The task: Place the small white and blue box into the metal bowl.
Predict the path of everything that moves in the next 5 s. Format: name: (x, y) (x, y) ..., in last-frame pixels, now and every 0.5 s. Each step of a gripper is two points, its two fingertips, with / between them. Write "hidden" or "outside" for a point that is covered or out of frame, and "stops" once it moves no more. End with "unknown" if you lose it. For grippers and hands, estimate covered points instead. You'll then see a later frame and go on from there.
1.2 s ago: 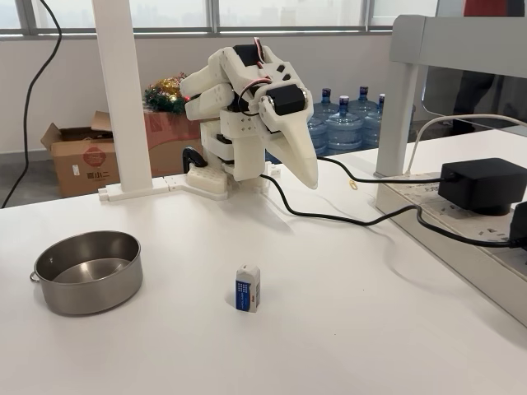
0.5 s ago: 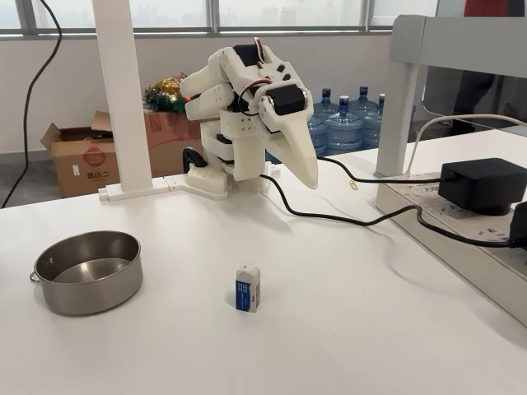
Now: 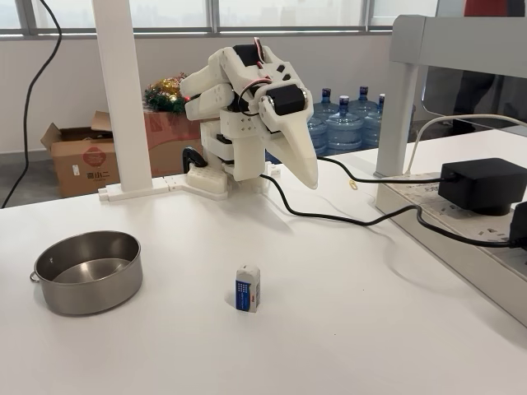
gripper: (315, 189)/(316, 189) (315, 189)/(316, 189) (315, 189)/(316, 189) (306, 196)/(306, 196) (271, 201)/(270, 201) (256, 235)/(254, 235) (256, 254)/(228, 254) (265, 266)/(221, 267) (268, 288)/(223, 290) (270, 296)/(224, 298) (269, 300)/(226, 302)

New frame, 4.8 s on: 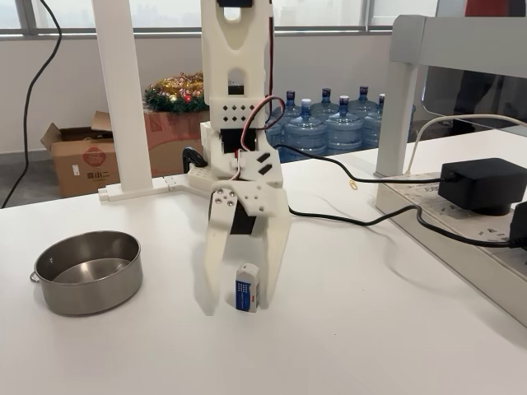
small white and blue box: (248, 289) (248, 288) (249, 282) (201, 206) (113, 161) (109, 183) (106, 204) (100, 212) hidden hidden (114, 277)
gripper: (269, 303)/(224, 305) (264, 299)/(241, 300) (262, 298)/(251, 298) (211, 210)/(200, 209) (105, 158)/(96, 156) (103, 201)/(95, 199) (97, 210)/(89, 207) (89, 218)/(78, 214) (100, 220)/(88, 216) (251, 218)/(250, 218) (375, 186)/(374, 185)

